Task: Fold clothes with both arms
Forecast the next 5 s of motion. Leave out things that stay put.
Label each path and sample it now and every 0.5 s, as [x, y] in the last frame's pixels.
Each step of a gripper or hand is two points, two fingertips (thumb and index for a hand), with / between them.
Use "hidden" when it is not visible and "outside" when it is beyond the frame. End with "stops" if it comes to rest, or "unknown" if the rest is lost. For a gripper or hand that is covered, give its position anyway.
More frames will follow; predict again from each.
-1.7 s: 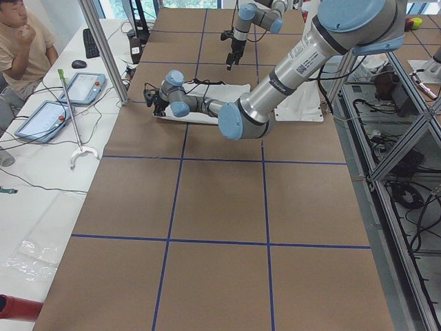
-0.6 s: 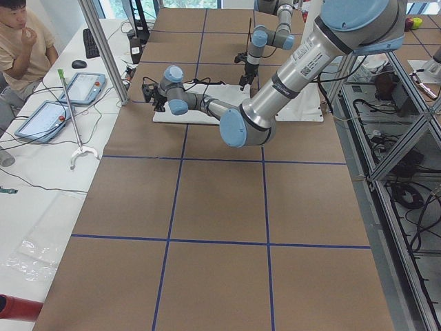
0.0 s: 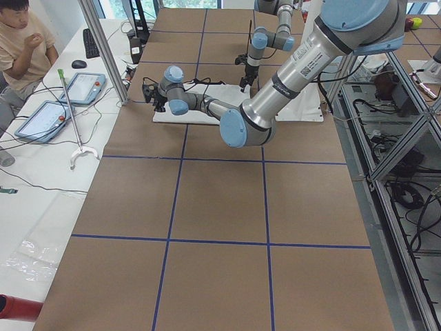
hand on the left: [34, 35]/[39, 34] [38, 39]/[44, 38] [40, 42]/[46, 42] [38, 48]/[43, 47] [32, 73]/[37, 78] [30, 86]/[32, 91] [29, 94]/[28, 101] stops
hand on the right: outside outside outside outside [41, 59]/[37, 64] [29, 39]/[28, 36] [24, 26]/[25, 20] [32, 31]/[35, 27] [40, 36]/[44, 34] [42, 35]/[46, 33] [43, 34]/[46, 32]
robot's right gripper: [242, 92]/[250, 86] [242, 92]/[248, 88] [242, 91]/[243, 90] [239, 88]/[240, 88] [239, 88]/[240, 88] [236, 91]/[243, 88] [236, 92]/[245, 87] [236, 93]/[244, 88] [238, 93]/[242, 90] [239, 92]/[240, 92] [236, 91]/[237, 90]

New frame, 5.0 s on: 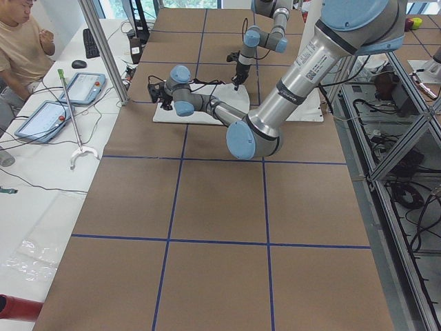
white shirt with black trim: [203, 103] [203, 103] [203, 103] [203, 103] [203, 103] [203, 103] [204, 103] [207, 101] [211, 99] [206, 99] [201, 100]
hand on the left: [29, 94]/[28, 101] [29, 94]/[29, 101] [27, 99]/[26, 105] [20, 104]/[20, 109] [13, 104]/[17, 109] [13, 100]/[17, 105] [13, 97]/[17, 102] [12, 98]/[16, 102] [12, 97]/[16, 102] [21, 91]/[25, 95] [30, 85]/[35, 88]
hand on the right: [42, 33]/[45, 31] [53, 45]/[58, 46] outside outside outside outside outside outside [50, 62]/[55, 63] stops
robot's left gripper: [162, 108]/[161, 103] [177, 108]/[175, 103] [215, 108]/[212, 102] [237, 119]/[233, 111] [243, 124]/[237, 115] [246, 127]/[240, 119] [249, 119]/[249, 119] [258, 104]/[258, 104] [242, 92]/[242, 92] [206, 97]/[206, 96] [189, 105]/[189, 105]
robot's right gripper: [236, 91]/[237, 90] [236, 89]/[237, 89] [237, 89]/[238, 89] [238, 88]/[238, 88] [238, 88]/[239, 87] [239, 88]/[239, 88] [241, 88]/[241, 88] [251, 79]/[251, 79] [240, 68]/[240, 68] [211, 68]/[212, 68] [191, 78]/[191, 78]

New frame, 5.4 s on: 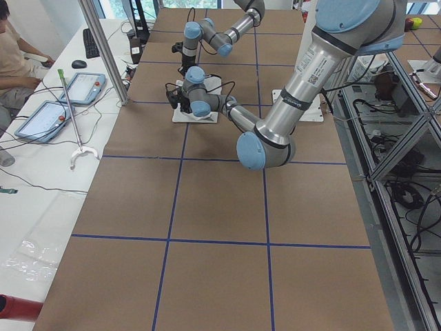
hand on the left: [37, 80]/[42, 83] [28, 60]/[34, 57] [20, 39]/[25, 32] [17, 34]/[22, 25] [16, 35]/[20, 25] [7, 32]/[10, 23] [1, 30]/[3, 22] outside outside outside outside
robot's left gripper: [182, 110]/[182, 110] [175, 116]/[174, 112] [169, 118]/[166, 108] [165, 110]/[162, 100] [163, 103]/[160, 93] [165, 106]/[161, 95] [166, 108]/[163, 97] [167, 114]/[165, 103] [166, 128]/[168, 117] [154, 159]/[160, 149] [150, 190]/[160, 178]
robot's right gripper: [186, 80]/[187, 80] [178, 80]/[184, 77] [173, 74]/[182, 68] [183, 83]/[191, 78] [195, 92]/[196, 91] [179, 89]/[179, 89] [166, 79]/[166, 79] [170, 73]/[170, 73] [180, 45]/[180, 45] [196, 25]/[198, 20] [208, 14]/[208, 8]

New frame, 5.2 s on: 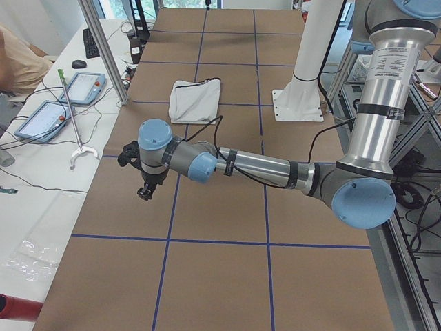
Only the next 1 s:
robot's left gripper: [150, 197]/[160, 184] [152, 206]/[166, 187] [154, 213]/[168, 193]

